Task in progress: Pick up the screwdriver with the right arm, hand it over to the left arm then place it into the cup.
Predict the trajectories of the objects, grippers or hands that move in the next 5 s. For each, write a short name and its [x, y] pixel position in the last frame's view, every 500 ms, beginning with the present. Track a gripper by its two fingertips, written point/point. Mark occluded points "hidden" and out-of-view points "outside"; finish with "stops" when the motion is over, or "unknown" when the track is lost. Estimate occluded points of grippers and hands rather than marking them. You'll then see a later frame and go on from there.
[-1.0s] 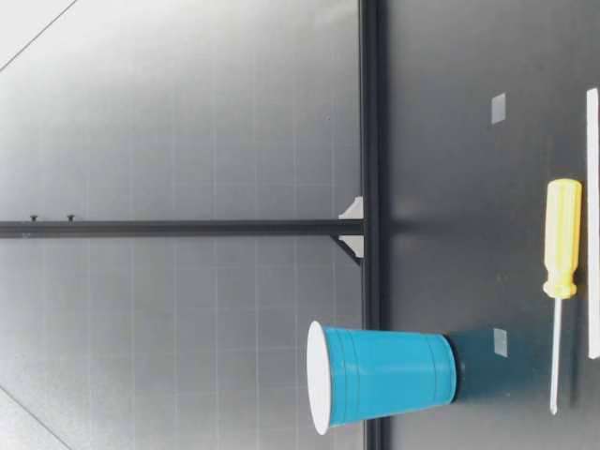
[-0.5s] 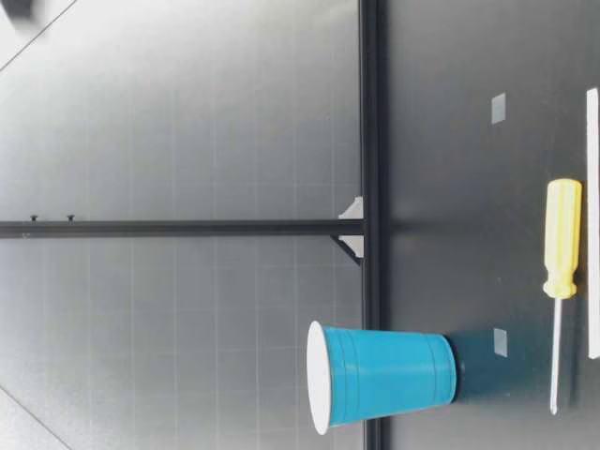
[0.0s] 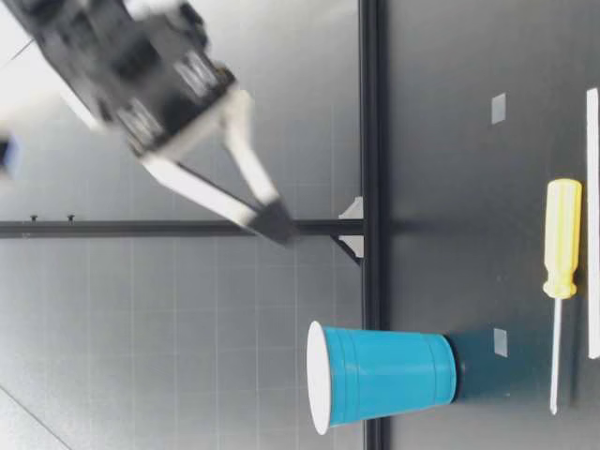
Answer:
yellow-handled screwdriver: [561, 272] [561, 272] [561, 272] [560, 272] [540, 271] [431, 270] [232, 311] [190, 374] [187, 380] [190, 383] [201, 397]
right gripper: [292, 242]/[296, 233] [457, 275]/[432, 268] [546, 280]/[512, 274] [585, 275]/[554, 270] [561, 273]/[541, 269] [441, 280]/[430, 274] [222, 329]/[228, 319] [178, 394]/[186, 383] [175, 404]/[182, 392] [175, 402]/[186, 387] [155, 359]/[182, 337]
left gripper: outside outside outside outside outside outside outside [66, 443]/[102, 423] [75, 415]/[96, 400] [78, 409]/[88, 405] [91, 412]/[101, 408]

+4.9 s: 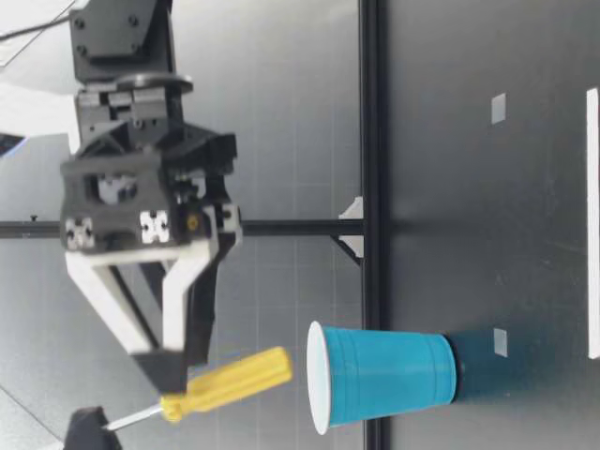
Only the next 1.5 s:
yellow-handled screwdriver: [199, 396] [210, 401] [244, 405] [276, 380]
right gripper: [172, 392]/[197, 366] [86, 226]/[124, 224] [74, 181]/[113, 185] [76, 178]/[114, 183]
left gripper: [83, 412]/[94, 408] [121, 413]/[129, 410] [170, 407]/[176, 405] [207, 376]/[213, 375]

